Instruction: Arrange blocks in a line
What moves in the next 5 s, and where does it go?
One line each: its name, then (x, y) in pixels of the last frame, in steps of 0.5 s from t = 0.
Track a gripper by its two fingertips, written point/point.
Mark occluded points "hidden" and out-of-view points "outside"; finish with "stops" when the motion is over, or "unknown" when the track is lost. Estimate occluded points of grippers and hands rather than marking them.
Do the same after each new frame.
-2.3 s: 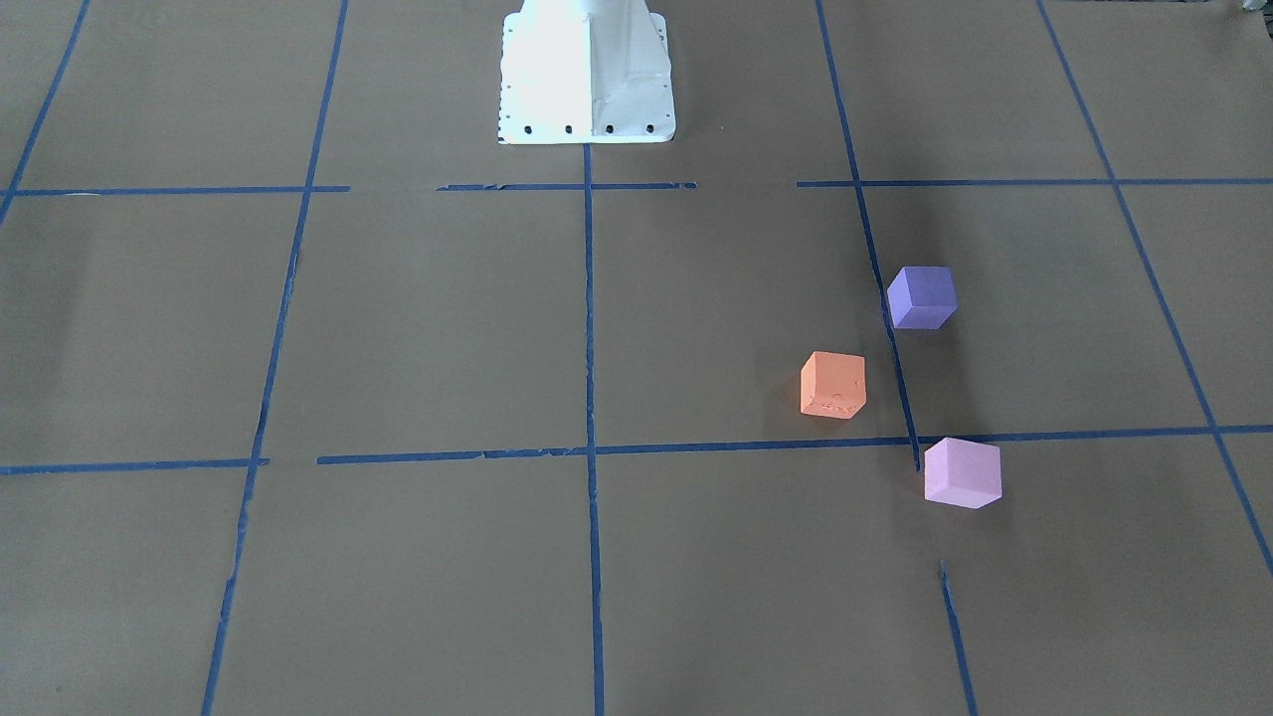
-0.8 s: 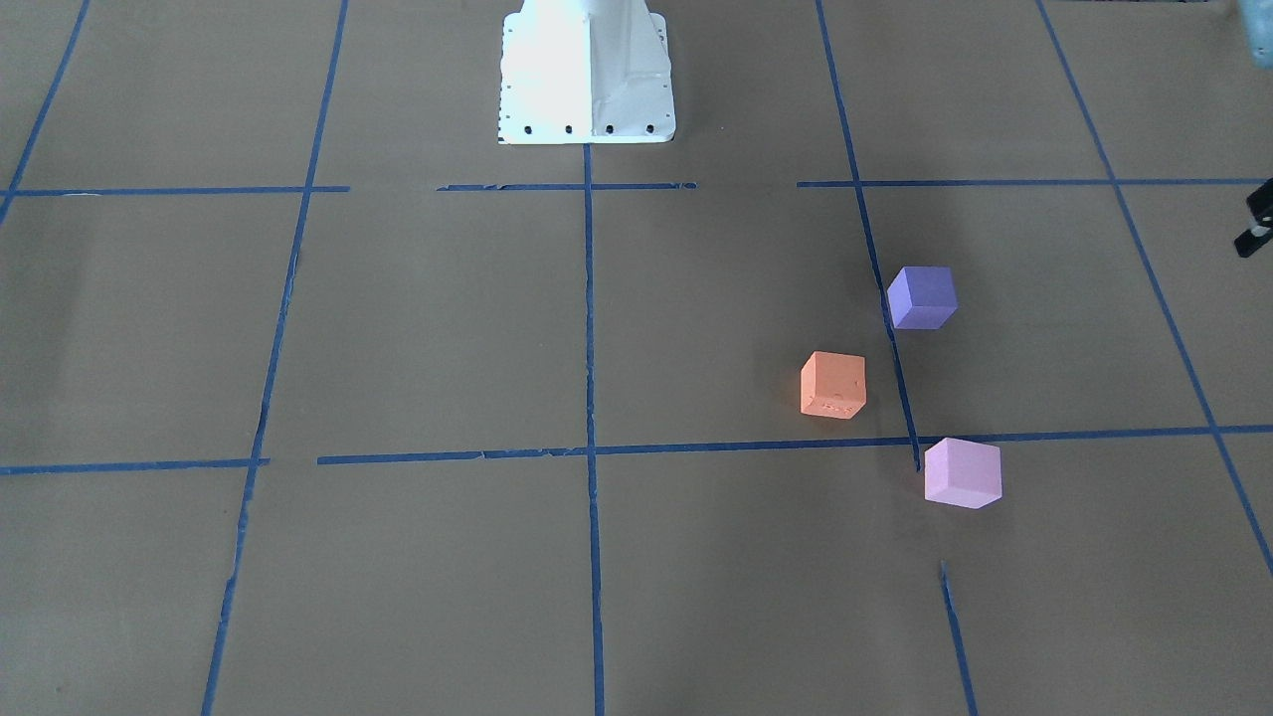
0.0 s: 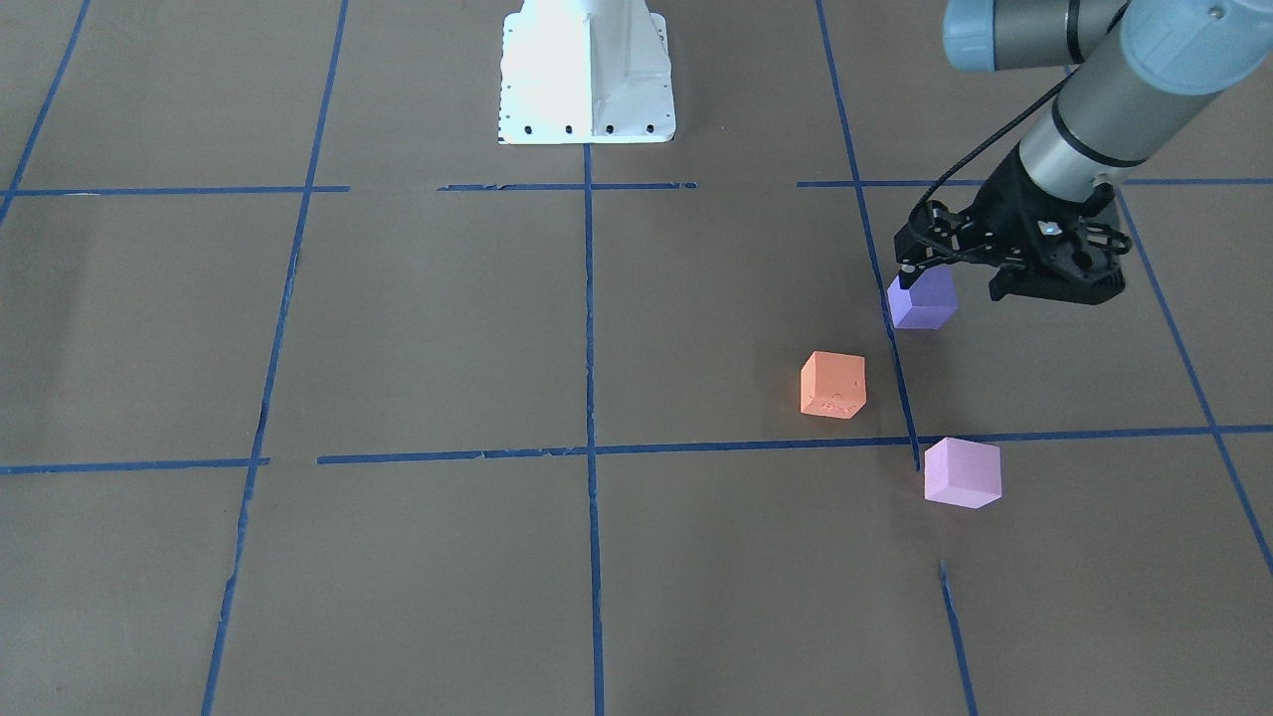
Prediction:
orange block: (833, 386) (833, 386) (833, 386) (833, 386) (833, 386) (835, 386) (846, 386) (858, 386) (875, 384) (923, 376) (971, 367)
robot's left gripper: (989, 294)/(906, 282) (934, 347)/(858, 335) (898, 367)/(827, 357) (883, 372)/(814, 363) (878, 379)/(810, 371) (872, 390)/(803, 382) (866, 391)/(801, 383) (852, 390)/(809, 385) (900, 380)/(856, 376) (973, 341)/(924, 339) (1026, 345)/(980, 340)

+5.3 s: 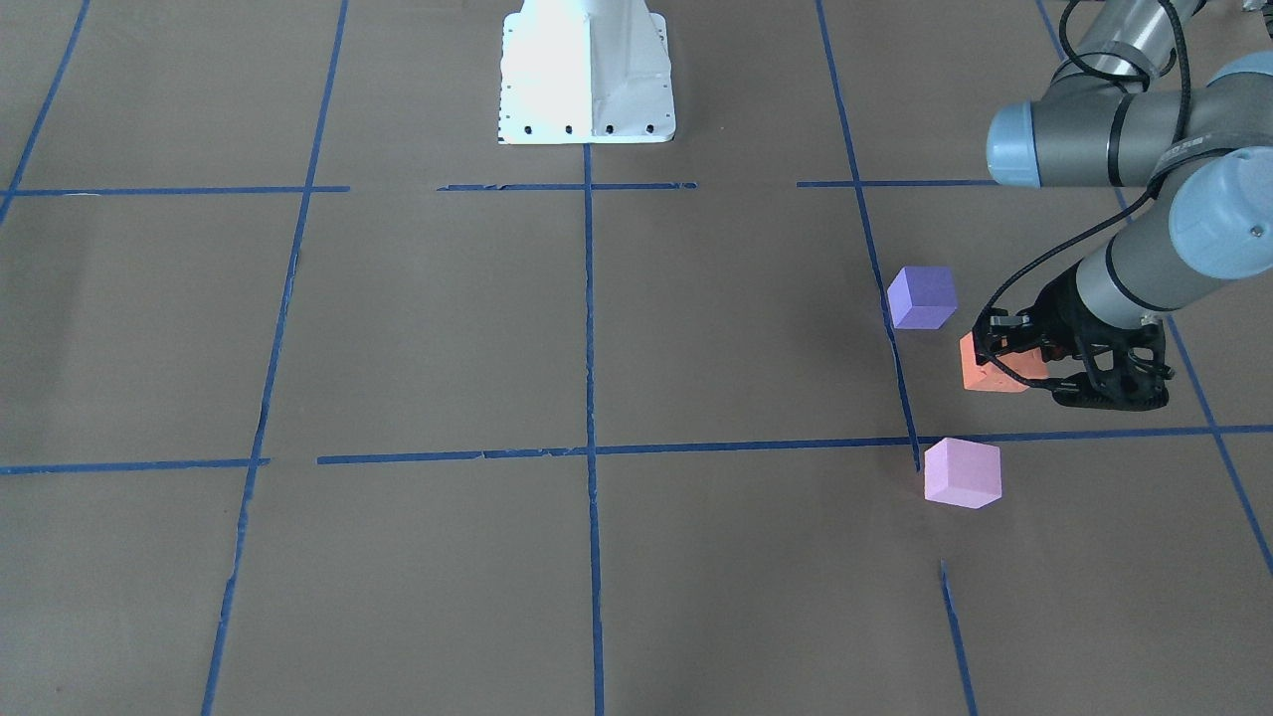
orange block: (997, 362) (985, 369) (973, 375) (964, 380) (960, 380) (955, 380) stops
robot's left gripper: (1023, 360)/(979, 356) (1007, 376)/(966, 372) (986, 379)/(947, 376) (983, 382)/(944, 378) (978, 382)/(939, 378) (973, 382)/(934, 378) (986, 378)/(920, 371) (988, 378)/(922, 371) (1084, 382)/(1009, 375) outside/(1233, 330) outside

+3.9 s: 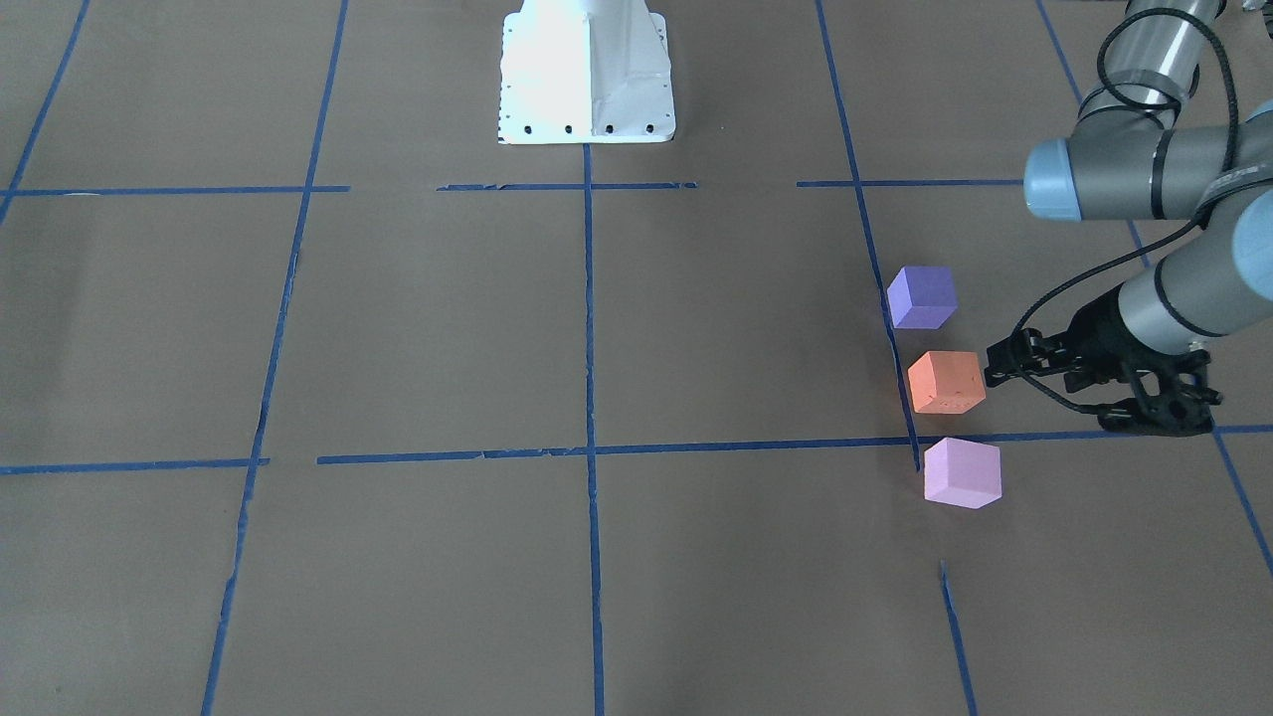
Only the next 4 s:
robot's left gripper: (1060, 384)/(987, 378) outside/(1195, 342) outside outside outside outside outside outside outside

